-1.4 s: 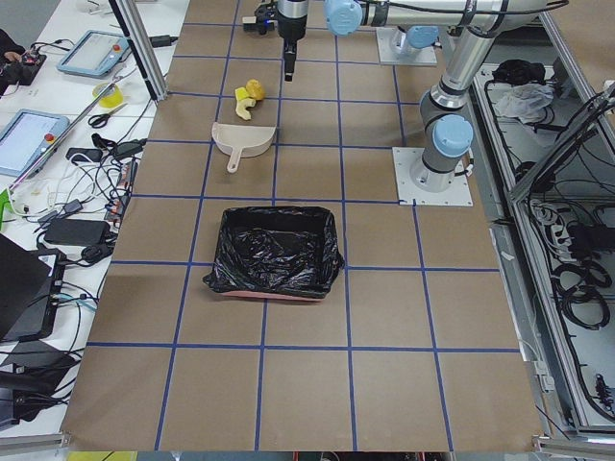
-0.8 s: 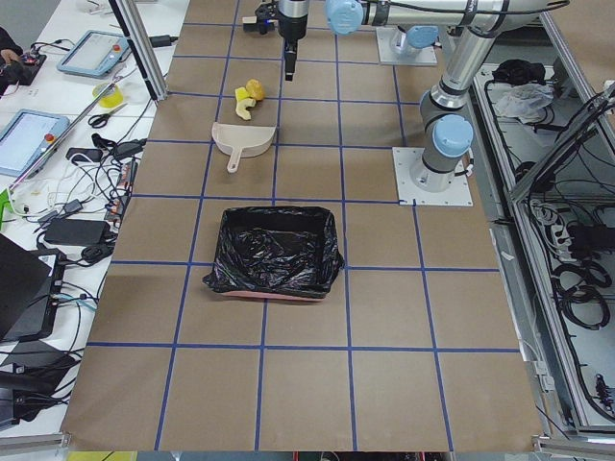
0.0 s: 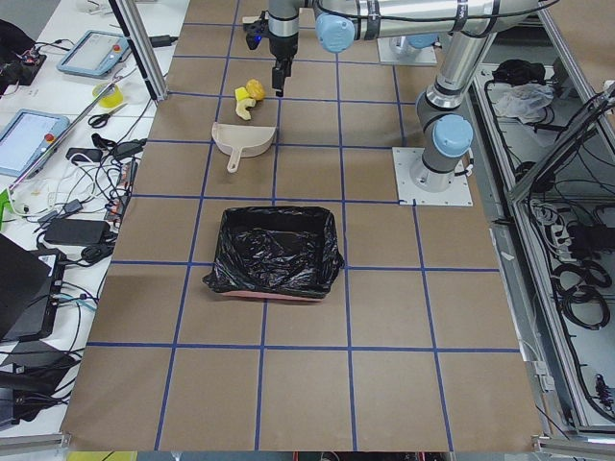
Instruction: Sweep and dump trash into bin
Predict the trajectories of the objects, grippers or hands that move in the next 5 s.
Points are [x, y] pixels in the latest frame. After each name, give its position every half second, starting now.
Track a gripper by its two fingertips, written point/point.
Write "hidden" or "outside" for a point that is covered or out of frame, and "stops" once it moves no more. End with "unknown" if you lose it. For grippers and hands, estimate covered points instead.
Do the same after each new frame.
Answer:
robot's left gripper: [279, 97]/[287, 78] [263, 114]/[280, 98] [250, 135]/[275, 125] [226, 149]/[253, 151] [225, 158]/[250, 161] [226, 159]/[250, 162] [232, 161]/[242, 162] stops
robot's right gripper: outside outside outside outside outside outside [289, 13]/[286, 3] [290, 19]/[286, 9] [291, 21]/[288, 13] stops

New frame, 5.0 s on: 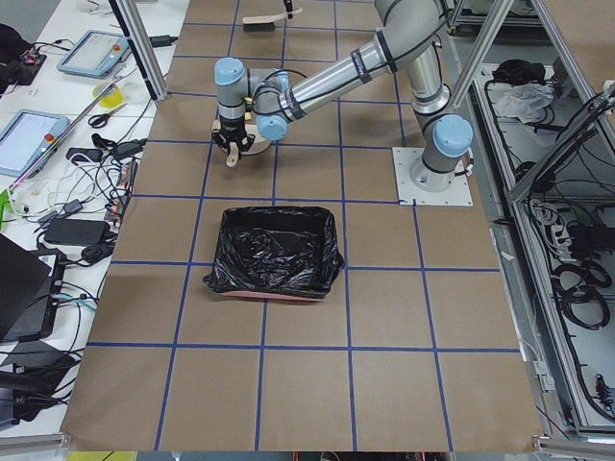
hand brush with black bristles: [267, 20] [264, 26] [260, 33] [257, 39] [258, 55] [259, 70] hidden hidden hidden hidden hidden
robot's right gripper: [290, 21]/[289, 17] [290, 20]/[289, 18] [282, 19]/[282, 16] [281, 41]/[281, 38] [283, 62]/[284, 58] [283, 73]/[284, 70] [281, 83]/[282, 79] [277, 95]/[279, 91] [278, 109]/[280, 105] [280, 119]/[282, 115] [287, 127]/[289, 123]

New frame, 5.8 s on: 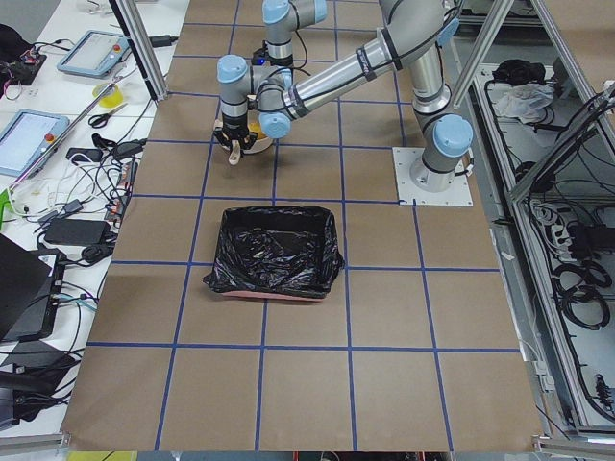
beige dustpan: [243, 137] [241, 135] [239, 133] [242, 154] [250, 197] [258, 229] [265, 254] [257, 255] [225, 218] [193, 181] [200, 157]
hand brush with black bristles: hidden hidden [251, 23] [253, 21] [257, 16] [259, 15] [261, 17] [262, 19] stops
yellow sponge piece: hidden hidden [244, 116] hidden hidden hidden hidden [268, 257] [273, 265] [277, 273] [278, 274]
orange-yellow toy potato: [255, 127] [253, 125] [252, 124] [258, 145] [272, 188] [281, 219] [285, 239] [287, 251] [284, 246] [281, 241] [281, 240]
curved toy croissant: hidden hidden hidden hidden [235, 219] [240, 229] [247, 245] [251, 255] [250, 252] stops
robot's left gripper: [233, 155]/[242, 156] [232, 155]/[241, 156] [233, 153]/[243, 154] [234, 179]/[244, 179] [249, 234]/[261, 232] [265, 273]/[279, 271] [261, 297]/[276, 296] [218, 264]/[233, 265] [187, 233]/[200, 237] [151, 167]/[163, 174] [159, 151]/[170, 158]
robot's right gripper: [286, 108]/[288, 104] [285, 84]/[287, 79] [276, 41]/[277, 37] [275, 27]/[276, 23] [280, 22]/[280, 18] [285, 15]/[285, 12] [285, 18]/[285, 15] [284, 23]/[284, 20] [284, 24]/[285, 20] [280, 17]/[281, 7] outside

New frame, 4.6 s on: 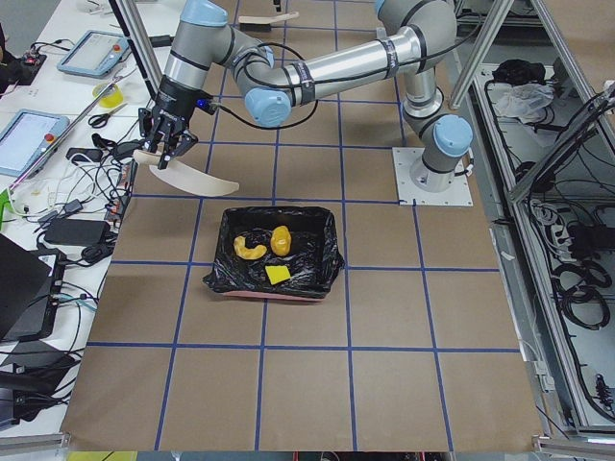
beige dustpan: [189, 177] [201, 154] [214, 139] [230, 137] [234, 139] [238, 141] stops
robot's left gripper: [150, 163]/[161, 170] [163, 152]/[174, 158] [197, 156]/[207, 159] [222, 158]/[231, 159] [226, 159]/[235, 160] [229, 161]/[238, 161] [221, 145]/[246, 145] [226, 108]/[254, 106] [263, 87]/[287, 76] [288, 88]/[297, 69] [294, 90]/[291, 70]
robot's right gripper: [279, 15]/[280, 4] outside outside outside outside stops

